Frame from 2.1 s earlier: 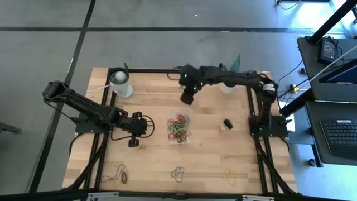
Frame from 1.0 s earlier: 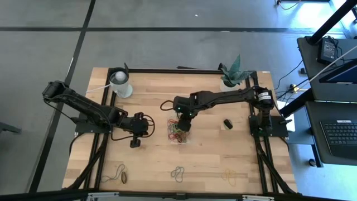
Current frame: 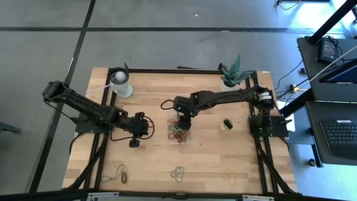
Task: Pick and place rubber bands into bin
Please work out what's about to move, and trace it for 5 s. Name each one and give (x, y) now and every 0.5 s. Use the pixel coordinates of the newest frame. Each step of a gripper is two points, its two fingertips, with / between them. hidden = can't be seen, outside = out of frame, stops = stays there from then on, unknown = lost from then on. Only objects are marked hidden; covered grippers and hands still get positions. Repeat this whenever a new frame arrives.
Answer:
robot's left gripper: (148, 135)/(148, 135) (151, 137)/(151, 137) (152, 139)/(152, 139) (138, 159)/(138, 159) (126, 167)/(129, 169) (127, 170)/(131, 172) (129, 171)/(130, 171) (131, 164)/(131, 164) (133, 162)/(133, 162) (132, 168)/(132, 168) (128, 163)/(131, 166)
robot's right gripper: (182, 120)/(186, 113) (196, 122)/(199, 117) (216, 143)/(217, 140) (222, 147)/(222, 147) stops

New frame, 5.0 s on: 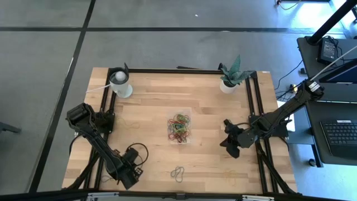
robot's left gripper: (128, 163)/(131, 166) (126, 165)/(127, 168) (129, 165)/(130, 168) (129, 167)/(129, 167) (132, 165)/(132, 165) (138, 159)/(138, 159) (156, 135)/(156, 135) (177, 125)/(177, 125) (183, 130)/(183, 132) (183, 123)/(184, 127) (168, 127)/(168, 128)
robot's right gripper: (220, 146)/(221, 145) (218, 142)/(219, 142) (216, 139)/(216, 139) (216, 139)/(216, 139) (216, 139)/(216, 139) (216, 138)/(216, 138) (216, 138)/(216, 138) (216, 138)/(216, 138) (214, 142)/(214, 141) (216, 145)/(216, 145) (216, 145)/(216, 145)

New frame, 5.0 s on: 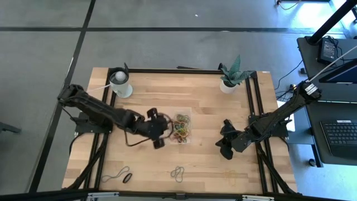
robot's left gripper: (168, 127)/(168, 128) (164, 137)/(164, 137) (157, 120)/(157, 120) (152, 114)/(152, 114) stops
robot's right gripper: (216, 145)/(216, 145) (213, 142)/(214, 142) (220, 119)/(220, 119) (227, 123)/(230, 121) (227, 125)/(232, 121) (224, 124)/(224, 124) (206, 112)/(207, 112) (179, 111)/(179, 111) (177, 117)/(178, 116) (180, 119)/(183, 115) (185, 120)/(188, 116)

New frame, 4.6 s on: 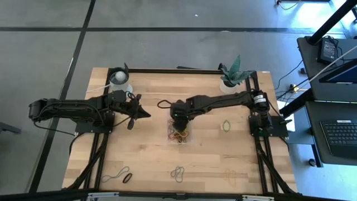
robot's left gripper: (151, 116)/(151, 116) (151, 116)/(151, 116) (151, 115)/(151, 115) (151, 105)/(152, 108) (143, 103)/(145, 108) (126, 113)/(130, 115) (125, 126)/(130, 127) (130, 128)/(131, 128) (142, 121)/(142, 121) (161, 109)/(162, 109) (180, 123)/(180, 123)
robot's right gripper: (182, 119)/(186, 115) (186, 120)/(189, 115) (204, 127)/(208, 122) (213, 143)/(215, 140) (213, 143)/(214, 142) (222, 140)/(222, 140) (228, 137)/(228, 137) (230, 137)/(230, 137) (233, 135)/(233, 135) (236, 122)/(236, 122) (237, 120)/(237, 120)

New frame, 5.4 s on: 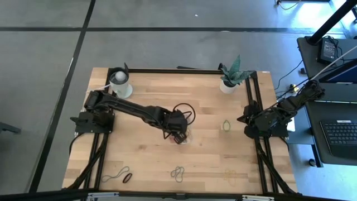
robot's left gripper: (177, 129)/(177, 129) (176, 130)/(177, 133) (175, 125)/(178, 130) (171, 126)/(172, 128) (156, 134)/(156, 134) (139, 140)/(139, 140) (136, 144)/(136, 144) stops
robot's right gripper: (237, 120)/(237, 120) (237, 120)/(237, 120) (237, 121)/(237, 120) (229, 123)/(229, 123) (206, 135)/(206, 135) (182, 162)/(182, 161) (181, 174)/(181, 168) (178, 173)/(179, 166) (179, 170)/(179, 170) (176, 151)/(176, 151) (179, 126)/(179, 126)

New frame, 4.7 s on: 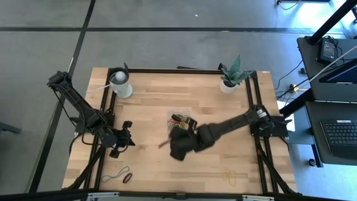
robot's left gripper: (135, 146)/(135, 146) (135, 146)/(135, 146) (141, 136)/(141, 139) (149, 135)/(150, 138) (147, 153)/(149, 156) (133, 171)/(135, 173) (126, 177)/(129, 180) (131, 185)/(131, 185) (135, 167)/(135, 167) (130, 169)/(135, 173) (128, 178)/(134, 186)
robot's right gripper: (176, 137)/(176, 137) (182, 126)/(182, 126) (179, 127)/(181, 123) (192, 123)/(193, 116) (222, 118)/(224, 113) (228, 119)/(230, 115) (228, 119)/(230, 115) (228, 119)/(230, 115) (226, 119)/(228, 115) stops

